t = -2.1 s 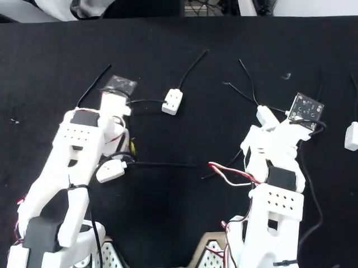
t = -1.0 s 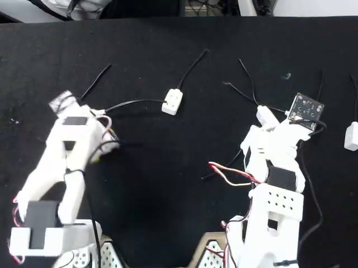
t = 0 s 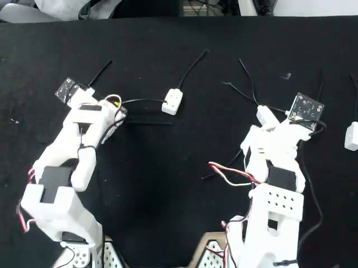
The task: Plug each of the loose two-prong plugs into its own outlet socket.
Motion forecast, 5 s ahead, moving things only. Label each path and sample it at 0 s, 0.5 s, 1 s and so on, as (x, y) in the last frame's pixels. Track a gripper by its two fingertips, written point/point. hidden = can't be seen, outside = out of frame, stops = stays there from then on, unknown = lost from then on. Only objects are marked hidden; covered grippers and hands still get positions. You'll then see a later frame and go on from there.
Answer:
white outlet socket with black cord: hidden hidden (110, 123) (101, 116) (114, 119) (112, 125) (113, 127) (115, 138) (125, 172) (134, 181) (133, 184)
left gripper: (111, 104)/(109, 124) (107, 109)/(108, 124) (95, 144)/(104, 131) (82, 124)/(75, 131) (50, 123)/(42, 128) (81, 123)/(67, 129) (125, 127)/(108, 130) (125, 143)/(111, 138) (129, 182)/(121, 168) (138, 191)/(127, 179) (126, 200)/(118, 186)

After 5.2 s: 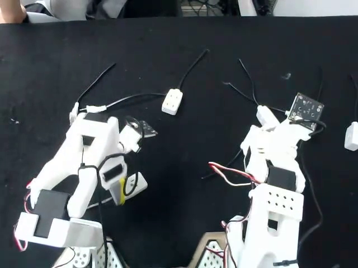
white outlet socket with black cord: (133, 185) (136, 177) (140, 169) (143, 161) (139, 146) (132, 148) (130, 148) (131, 144) (133, 139) (135, 133) (137, 149)
left gripper: (121, 203)/(115, 189) (126, 193)/(120, 181) (131, 183)/(125, 172) (136, 173)/(130, 164) (128, 159)/(122, 154) (111, 151)/(105, 148) (117, 156)/(111, 153) (125, 155)/(117, 150) (132, 151)/(122, 144) (139, 147)/(127, 138) (139, 161)/(130, 151)

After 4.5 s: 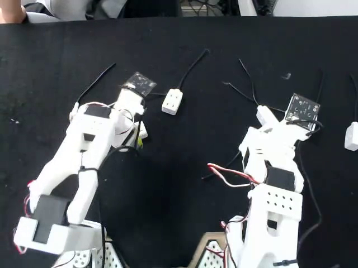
white outlet socket with black cord: (135, 133) (137, 149) (139, 164) (141, 179) (141, 179) (142, 179) (147, 178) (151, 176) stops
left gripper: (139, 147)/(127, 138) (139, 161)/(130, 151) (138, 175)/(132, 164) (138, 188)/(135, 176) (121, 193)/(114, 180) (127, 177)/(116, 175) (132, 178)/(123, 176) (131, 173)/(124, 171) (108, 142)/(99, 143) (85, 110)/(75, 115) (82, 107)/(69, 109)
right gripper: (267, 127)/(275, 129) (267, 127)/(275, 129) (267, 127)/(275, 129) (267, 127)/(275, 129) (265, 129)/(272, 131) (262, 130)/(270, 132) (262, 130)/(270, 132) (262, 131)/(269, 132) (257, 133)/(265, 134) (253, 135)/(260, 136) (252, 136)/(260, 137)

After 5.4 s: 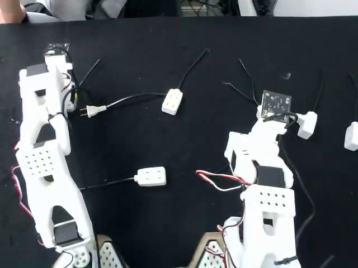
white two-prong plug with black cord: (71, 103) (67, 96) hidden hidden (183, 179) (183, 179) hidden hidden (181, 180) (183, 179) (185, 177)
left gripper: (74, 101)/(68, 103) (73, 88)/(65, 91) (133, 127)/(125, 127) (193, 166)/(185, 162) (182, 167)/(169, 170) (113, 172)/(104, 175) (98, 178)/(91, 181) (97, 185)/(92, 187) stops
right gripper: (252, 136)/(260, 137) (252, 136)/(260, 137) (282, 147)/(289, 149) (311, 157)/(318, 161) (299, 152)/(306, 155) (225, 169)/(231, 165) (199, 178)/(202, 169) (186, 184)/(186, 172) (184, 184)/(183, 173) (184, 183)/(183, 173) (186, 181)/(185, 172)

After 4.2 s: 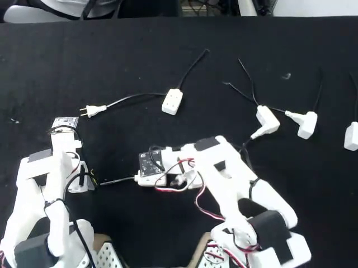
white two-prong plug with black cord: (181, 180) (183, 178) (186, 176) (188, 175) hidden hidden hidden hidden hidden hidden hidden
right gripper: (183, 184)/(182, 174) (185, 182)/(184, 173) (187, 180)/(186, 172) (189, 178)/(187, 171) (173, 200)/(174, 193) (169, 204)/(171, 197) (168, 198)/(170, 192) (168, 195)/(171, 189) (170, 202)/(172, 196) (166, 202)/(169, 196) (162, 213)/(164, 207)

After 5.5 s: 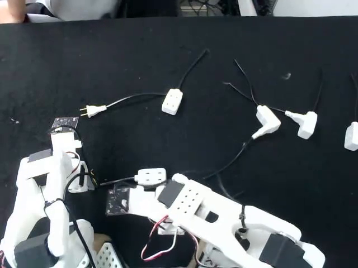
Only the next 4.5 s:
left gripper: (97, 185)/(92, 187) (97, 185)/(92, 187) (97, 185)/(92, 187) (92, 180)/(87, 184) (101, 166)/(92, 170) (128, 149)/(116, 153) (134, 143)/(124, 150) (136, 149)/(128, 152) (136, 150)/(128, 154) (135, 155)/(129, 159)
right gripper: (157, 218)/(158, 212) (158, 217)/(158, 210) (158, 212)/(159, 205) (159, 197)/(161, 191) (156, 173)/(160, 167) (148, 163)/(152, 158) (147, 162)/(152, 157) (147, 162)/(152, 157) (146, 162)/(151, 157) (144, 159)/(148, 153)

